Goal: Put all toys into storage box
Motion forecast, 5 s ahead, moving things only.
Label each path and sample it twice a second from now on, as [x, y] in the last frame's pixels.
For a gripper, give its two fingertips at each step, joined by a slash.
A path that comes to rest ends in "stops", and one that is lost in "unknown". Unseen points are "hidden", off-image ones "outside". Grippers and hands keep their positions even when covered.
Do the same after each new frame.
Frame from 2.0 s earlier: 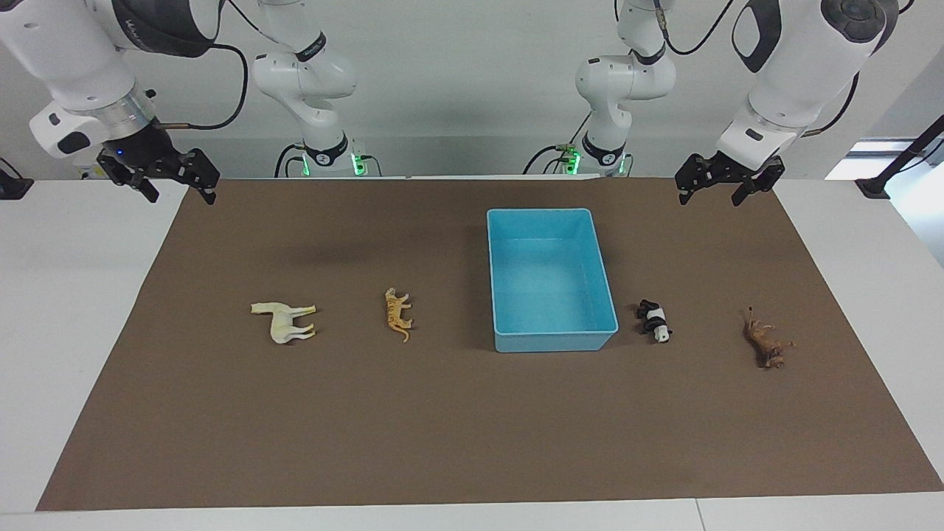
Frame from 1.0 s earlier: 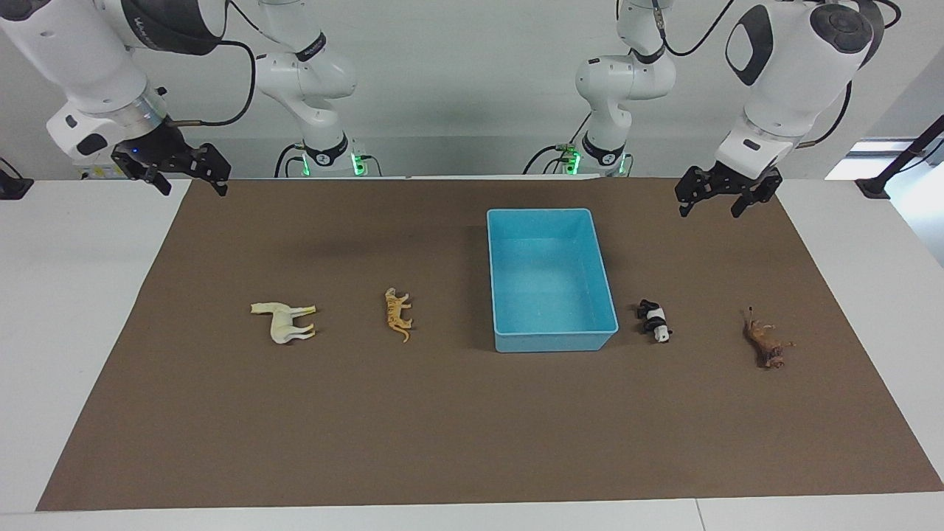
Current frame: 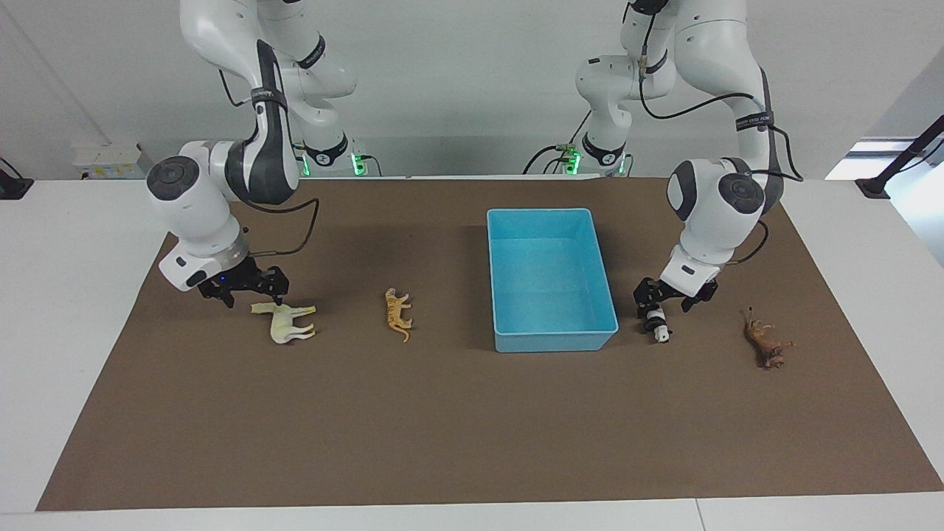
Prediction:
cream toy horse: [285, 322] [285, 322] [285, 322] [287, 324] [312, 310] [387, 265] [477, 248] [548, 280] [544, 296] stops
black and white toy panda: [655, 320] [655, 320] [657, 318] [643, 304] [584, 286] [531, 279] [516, 277] stops
robot's left gripper: [645, 312]/[684, 309] [636, 314]/[674, 312] [646, 320]/[662, 319] [644, 294]/[660, 291] [542, 272]/[564, 267] [619, 284]/[661, 275] [752, 305]/[796, 298] [767, 335]/[807, 327] [759, 342]/[797, 335] [750, 340]/[786, 334] [763, 341]/[776, 338]
robot's right gripper: [233, 305]/[278, 303] [259, 326]/[301, 322] [266, 328]/[306, 324] [278, 330]/[296, 328] [264, 324]/[284, 322] [358, 262]/[380, 262] [501, 251]/[521, 251] [538, 273]/[557, 273] [498, 266]/[543, 274] [394, 310]/[439, 318] [368, 322]/[409, 325]

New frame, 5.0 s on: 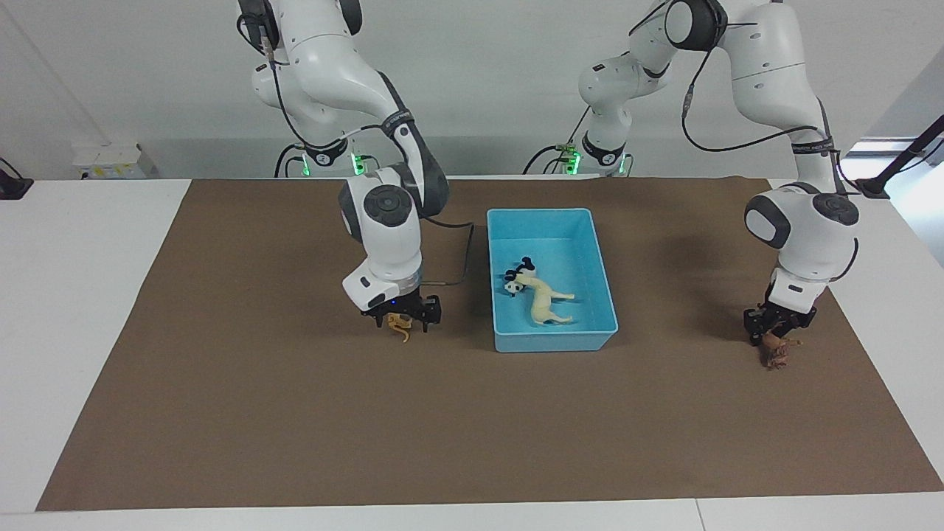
orange toy tiger: [397, 313] [397, 313] [397, 314] [403, 307] [442, 278] [543, 260] [555, 286] stops
brown toy lion: [773, 344] [753, 332] [617, 280] [580, 268] [571, 268] stops
robot's left gripper: [763, 341]/[776, 338] [710, 314]/[724, 310] [567, 270]/[580, 265] [548, 266]/[586, 252] [654, 228]/[697, 220] [677, 206]/[723, 203] [681, 207]/[728, 206] [682, 209]/[729, 207] [684, 206]/[731, 205] stops
robot's right gripper: [368, 322]/[409, 325] [378, 315]/[417, 316] [382, 317]/[410, 317] [391, 306]/[406, 307] [470, 257]/[487, 257] [547, 258]/[562, 257] [533, 263]/[572, 263] [414, 276]/[467, 282] [239, 298]/[293, 304] [150, 228]/[203, 232] [150, 194]/[205, 197]

